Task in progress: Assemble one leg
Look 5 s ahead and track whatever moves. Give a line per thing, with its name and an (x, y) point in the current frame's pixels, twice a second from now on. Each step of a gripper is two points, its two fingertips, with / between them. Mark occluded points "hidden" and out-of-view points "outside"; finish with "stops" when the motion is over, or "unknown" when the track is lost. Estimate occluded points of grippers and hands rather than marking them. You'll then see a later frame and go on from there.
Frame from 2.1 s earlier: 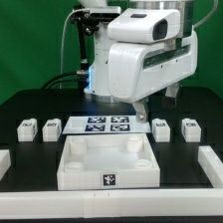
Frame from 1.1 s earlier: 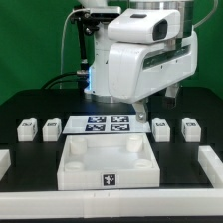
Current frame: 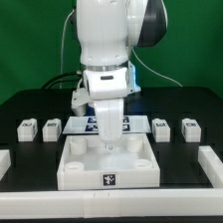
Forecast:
white square tabletop: (108, 161) (108, 161) (108, 161) (121, 162) (141, 164) (160, 166) (162, 168) stops
robot gripper: (110, 152)/(109, 131) (109, 149)/(109, 137) (109, 146)/(109, 142) (120, 148)/(119, 143) (138, 150)/(137, 146) (155, 153)/(153, 149) (157, 157)/(155, 150) (157, 161)/(153, 143) (158, 152)/(154, 132) (159, 133)/(159, 116) (164, 128)/(175, 114)

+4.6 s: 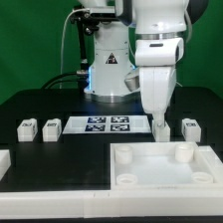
white table leg with tags: (191, 130) (191, 130) (191, 130) (191, 130) (191, 130) (191, 130) (191, 130) (194, 130) (193, 119) (186, 102) (182, 88)
robot gripper: (160, 130)/(160, 113) (165, 127)/(179, 115) (171, 125)/(198, 116) (176, 123)/(217, 118) (175, 126)/(213, 123) (176, 127)/(212, 126) (177, 130)/(211, 129) (181, 132)/(207, 131) (181, 122)/(201, 120) (175, 106)/(196, 102) (170, 92)/(192, 87)

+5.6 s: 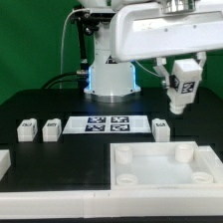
white table leg with tags: (184, 85) (179, 103) (191, 117) (203, 130) (206, 141) (206, 151) (204, 156) stops
robot gripper: (171, 84)/(197, 79) (165, 100)/(192, 97) (177, 114)/(204, 110) (188, 127)/(216, 122) (191, 137)/(219, 132) (191, 147)/(219, 142) (187, 155)/(218, 149) (180, 157)/(221, 148) (180, 153)/(221, 144) (180, 149)/(221, 139) (182, 148)/(221, 139)

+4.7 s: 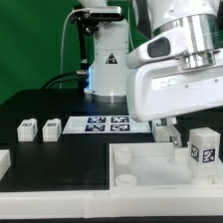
white table leg with tags: (204, 156) (204, 156) (204, 156) (204, 156) (203, 158) (205, 158) (206, 159) (206, 159) (207, 159) (206, 160) (201, 158)
robot gripper: (180, 147)/(221, 137) (184, 149)/(221, 140) (188, 151)/(220, 143) (191, 152)/(218, 147) (189, 151)/(215, 156) (190, 148)/(218, 160) (190, 148)/(220, 162) (187, 154)/(221, 156) (184, 160)/(221, 151) (191, 158)/(221, 156) (187, 151)/(213, 158)

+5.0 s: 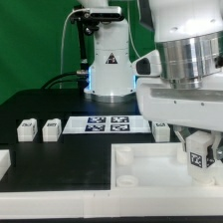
white table leg with tags: (201, 158) (203, 159) (204, 159) (205, 159) (204, 159) (202, 159) (201, 159) (204, 160) stops
robot gripper: (187, 151)/(213, 158) (186, 149)/(217, 157) (184, 148)/(221, 156) (183, 154)/(221, 150) (185, 153)/(219, 153) (188, 150)/(214, 157) (191, 148)/(209, 161) (188, 150)/(217, 162) (180, 154)/(221, 158) (182, 157)/(221, 152) (190, 155)/(218, 155)

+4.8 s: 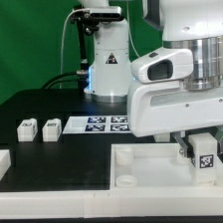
robot gripper: (189, 158)/(220, 152) (190, 151)/(215, 159) (192, 148)/(214, 164) (191, 148)/(217, 165) (182, 152)/(221, 156) (184, 158)/(221, 154) (191, 155)/(218, 159) (192, 152)/(215, 166) (187, 153)/(218, 166) (183, 155)/(221, 166) (180, 157)/(221, 165)

